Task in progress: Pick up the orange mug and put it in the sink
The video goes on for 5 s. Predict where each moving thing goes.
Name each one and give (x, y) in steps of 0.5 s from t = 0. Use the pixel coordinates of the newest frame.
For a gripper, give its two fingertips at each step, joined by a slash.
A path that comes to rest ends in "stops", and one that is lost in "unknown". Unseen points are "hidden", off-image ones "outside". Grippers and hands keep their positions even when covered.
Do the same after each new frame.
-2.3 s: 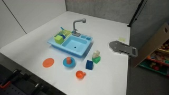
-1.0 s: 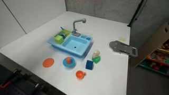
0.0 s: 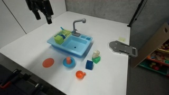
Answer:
gripper: (50, 24)/(39, 20) (51, 30)/(41, 26) (55, 34)/(45, 29) (62, 46)/(53, 40) (69, 57)/(60, 51) (70, 62)/(62, 56) (70, 62)/(62, 56) (72, 61)/(64, 56) (78, 65)/(70, 58) (84, 75)/(76, 67) (83, 80)/(75, 71)

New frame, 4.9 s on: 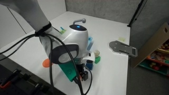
orange mug: (80, 75) (80, 75) (80, 75) (80, 75) (80, 74) (79, 67) (76, 57) (73, 47) (71, 41) (73, 42) (75, 43)
gripper: (83, 80)/(75, 71) (83, 78)/(75, 70) (82, 77)/(75, 69) (83, 77)/(76, 70) (82, 76)/(77, 71) (82, 70)/(78, 65) (81, 60)/(76, 56) (75, 48)/(71, 44) (73, 41)/(69, 38) (76, 41)/(72, 39) (77, 44)/(73, 42)

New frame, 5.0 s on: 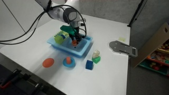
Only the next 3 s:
gripper: (77, 44)/(73, 42) (79, 45)/(73, 42) (80, 41)/(72, 38) (76, 37)/(67, 33) (69, 32)/(58, 28) (61, 16)/(49, 12) outside

